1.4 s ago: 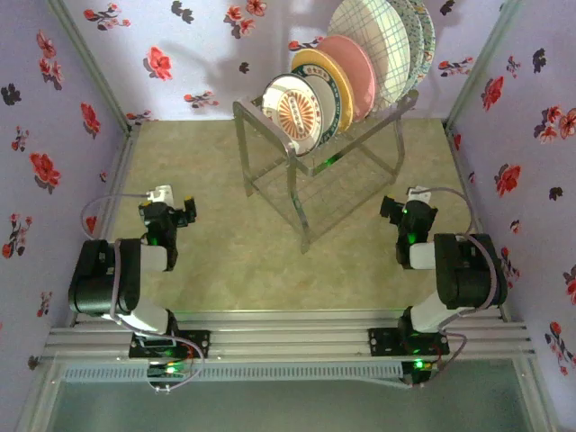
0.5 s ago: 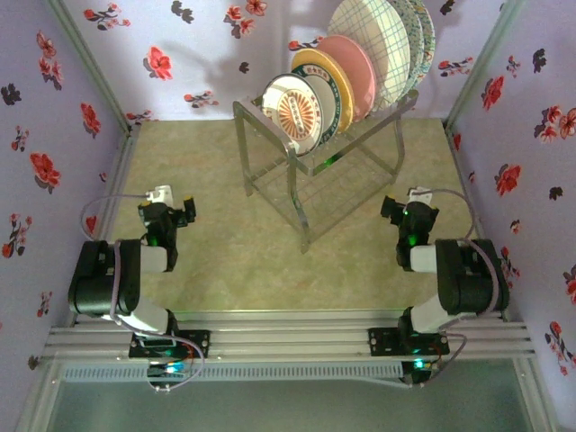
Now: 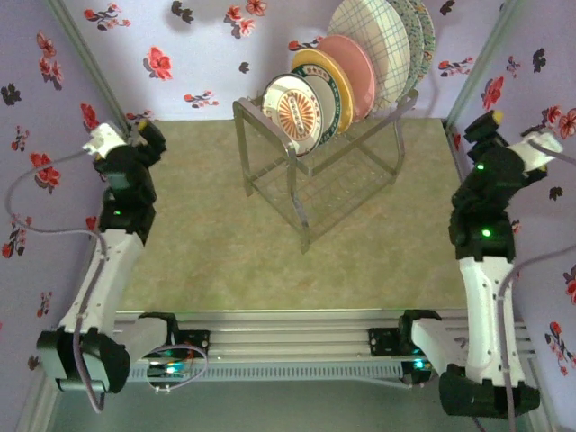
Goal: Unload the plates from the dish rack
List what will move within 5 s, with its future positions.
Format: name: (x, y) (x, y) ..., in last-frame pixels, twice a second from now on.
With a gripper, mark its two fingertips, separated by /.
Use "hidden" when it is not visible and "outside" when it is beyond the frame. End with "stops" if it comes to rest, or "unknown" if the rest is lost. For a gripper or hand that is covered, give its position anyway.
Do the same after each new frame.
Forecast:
robot's left gripper: (111, 149)/(142, 126) (161, 136)/(188, 111) (205, 138)/(239, 134) (222, 123)/(254, 129) (222, 110)/(253, 118) (221, 108)/(252, 116) stops
robot's right gripper: (501, 119)/(532, 153) (473, 69)/(509, 91) (440, 90)/(464, 89) (428, 86)/(447, 80) (420, 74)/(433, 70) (419, 68)/(426, 66) (416, 64)/(420, 63) (413, 62)/(415, 62) (412, 62)/(413, 61) (414, 60)/(415, 59) (419, 56)/(420, 56)

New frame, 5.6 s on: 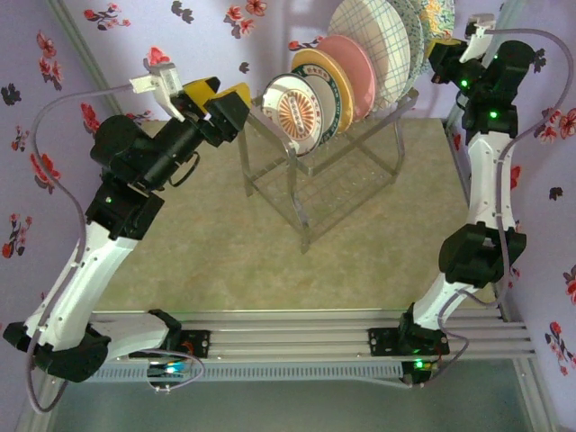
multicolored patterned plate: (412, 18) (428, 12) (449, 4) (446, 2) (428, 0) (354, 3) (291, 6) (273, 10) (265, 14) (229, 39) (194, 64)
robot's left gripper: (218, 80)/(245, 85) (223, 69)/(247, 72) (228, 72)/(250, 73) (248, 77)/(268, 73) (265, 65)/(283, 57) (265, 57)/(278, 41) (240, 39)/(244, 19) (239, 34)/(240, 25) (236, 29)/(236, 28) (190, 14)/(190, 13) (160, 65)/(160, 64)
robot's right gripper: (434, 42)/(436, 42) (453, 32)/(455, 32) (480, 20)/(483, 20) outside outside outside (330, 17)/(330, 18) (310, 27)/(310, 28) (307, 18)/(313, 30) (310, 58)/(327, 60) (282, 113)/(312, 84)

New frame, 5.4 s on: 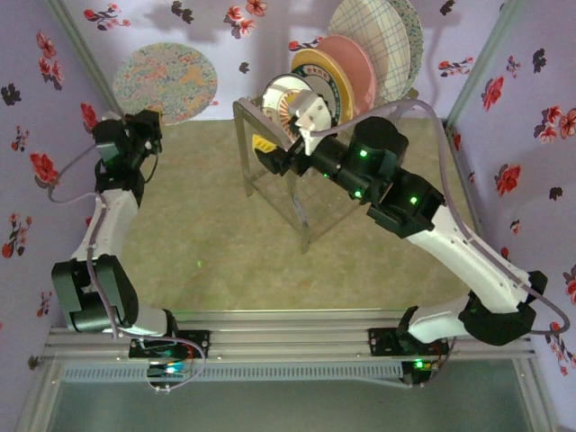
multicolored patterned plate: (166, 84) (176, 131) (190, 151) (193, 152) (198, 154) stops
robot's left gripper: (157, 112)/(157, 112) (170, 154)/(170, 154) (181, 170)/(181, 169) (185, 171)/(185, 170) (187, 171)/(187, 170) (188, 171)/(188, 169) (188, 178)/(189, 165) (188, 187)/(191, 167) (186, 186)/(191, 161) (202, 156)/(215, 132) (204, 104)/(224, 93)
robot's right gripper: (257, 136)/(287, 103) (236, 155)/(263, 119) (236, 151)/(265, 116) (232, 150)/(261, 115) (230, 151)/(258, 116) (230, 151)/(259, 115) (230, 151)/(259, 115) (231, 150)/(260, 115) (267, 121)/(303, 89) (444, 49)/(494, 50) (445, 27)/(472, 28)

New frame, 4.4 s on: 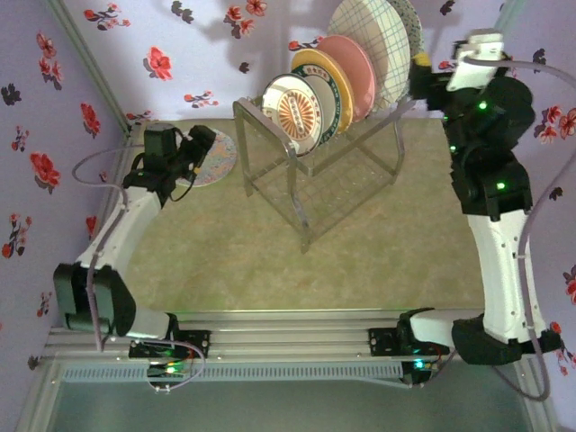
white plate with blue speckles: (384, 48) (384, 48) (384, 48) (384, 48) (384, 48) (384, 48) (384, 48) (385, 46) (391, 36) (405, 24) (437, 14)
robot's left gripper: (199, 160)/(211, 136) (202, 119)/(221, 104) (211, 93)/(232, 87) (219, 87)/(240, 83) (220, 82)/(241, 78) (222, 81)/(242, 77) (222, 78)/(242, 75) (223, 78)/(243, 75) (226, 78)/(245, 76) (227, 78)/(247, 77) (233, 77)/(252, 76)
robot's right gripper: (424, 55)/(475, 51) (448, 28)/(480, 30) (434, 33)/(455, 30) (420, 45)/(434, 43) (409, 52)/(420, 51) (402, 57)/(410, 55) (399, 59)/(402, 58) (401, 57)/(403, 57) (406, 50)/(408, 49) (422, 36)/(424, 36) (463, 17)/(466, 17)

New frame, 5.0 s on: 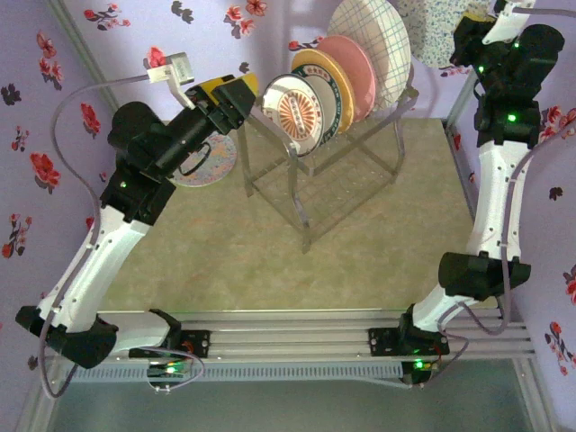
white plate with blue speckles: (439, 13) (458, 4) (367, 11) (311, 22) (291, 23) (245, 13) (170, 48) (170, 107) (182, 134) (192, 147) (196, 150)
robot's left gripper: (234, 77)/(253, 75) (266, 78)/(286, 75) (290, 63)/(306, 56) (286, 58)/(298, 50) (287, 50)/(289, 48) (253, 40)/(254, 36) (181, 65)/(181, 59) (177, 132)/(177, 127) (186, 150)/(186, 146) (194, 165)/(195, 161) (198, 172)/(198, 167)
robot's right gripper: (465, 16)/(468, 16) outside outside (341, 25)/(342, 26) (333, 27)/(334, 29) (319, 36)/(330, 41) (282, 107)/(303, 86) (248, 117)/(276, 94) (231, 137)/(260, 115) (231, 136)/(261, 114) (234, 133)/(264, 111)

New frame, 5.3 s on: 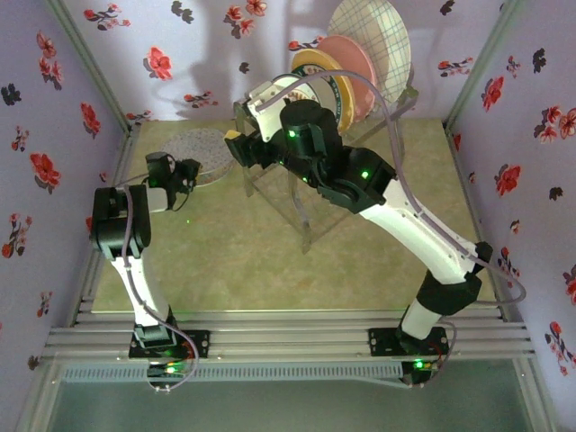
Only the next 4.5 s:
robot's left gripper: (198, 169)/(199, 165) (198, 173)/(201, 160) (197, 176)/(201, 161) (197, 182)/(201, 166) (196, 184)/(201, 167) (194, 184)/(199, 168) (192, 184)/(197, 167) (185, 155)/(191, 137) (218, 110)/(235, 100) (237, 103)/(257, 104)
robot's right gripper: (234, 132)/(264, 110) (233, 133)/(264, 111) (233, 133)/(264, 111) (233, 133)/(264, 111) (233, 133)/(264, 111) (234, 131)/(265, 110) (239, 131)/(271, 110) (339, 71)/(382, 56) (415, 45)/(453, 42) (394, 51)/(415, 48)

